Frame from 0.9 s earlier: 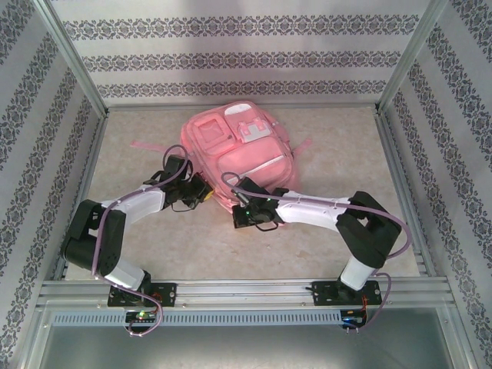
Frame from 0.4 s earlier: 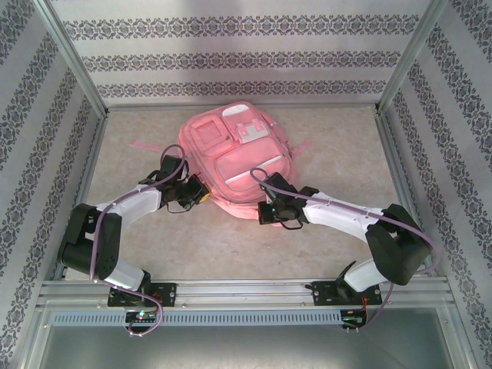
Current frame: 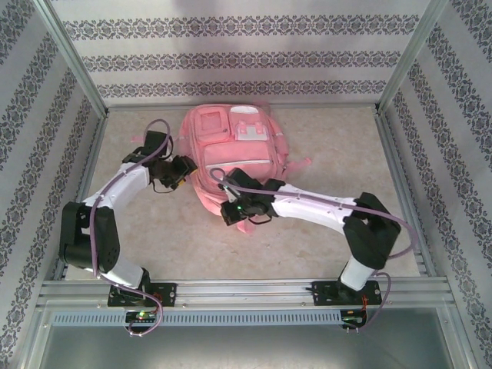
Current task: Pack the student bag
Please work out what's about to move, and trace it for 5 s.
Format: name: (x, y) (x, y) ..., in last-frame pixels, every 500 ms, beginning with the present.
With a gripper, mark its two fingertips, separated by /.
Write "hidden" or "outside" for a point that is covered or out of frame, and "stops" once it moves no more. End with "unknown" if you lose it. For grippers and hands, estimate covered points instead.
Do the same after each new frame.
robot's left gripper: (186, 180)/(195, 171) (184, 200)/(190, 189) (192, 193)/(196, 187) (194, 188)/(195, 188) (193, 178)/(194, 178) (172, 185)/(179, 175) (185, 202)/(191, 193) (186, 206)/(192, 199) (189, 206)/(189, 206) (189, 205)/(189, 205) (176, 197)/(185, 188)
robot's right gripper: (226, 216)/(226, 216) (210, 213)/(211, 213) (210, 214)/(210, 214) (229, 218)/(229, 218) (238, 216)/(238, 216) (198, 203)/(198, 203) (199, 207)/(199, 207) (202, 209)/(202, 209) (208, 214)/(209, 214) (231, 212)/(231, 212) (234, 206)/(234, 206)

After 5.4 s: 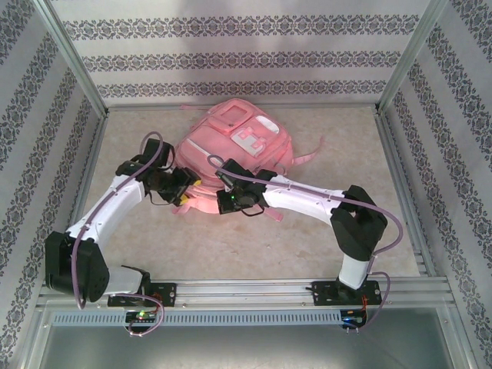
pink student backpack: (233, 157) (233, 157) (233, 157) (236, 162) (240, 167) (242, 170) stops
robot's left gripper: (189, 197)/(198, 184) (201, 191)/(201, 191) (200, 190)/(200, 190) (200, 192)/(201, 192) (232, 216)/(234, 215) (257, 222)/(267, 219) (197, 178)/(222, 177) (139, 197)/(167, 197) (133, 185)/(159, 180) (146, 171)/(171, 171) (146, 171)/(171, 171)
robot's right gripper: (223, 206)/(223, 206) (222, 207)/(223, 207) (242, 206)/(242, 206) (245, 204)/(258, 204) (285, 189)/(300, 192) (300, 192)/(317, 197) (305, 173)/(335, 175) (309, 182)/(337, 179) (333, 179)/(360, 185) (321, 162)/(347, 164) (319, 165)/(345, 166)

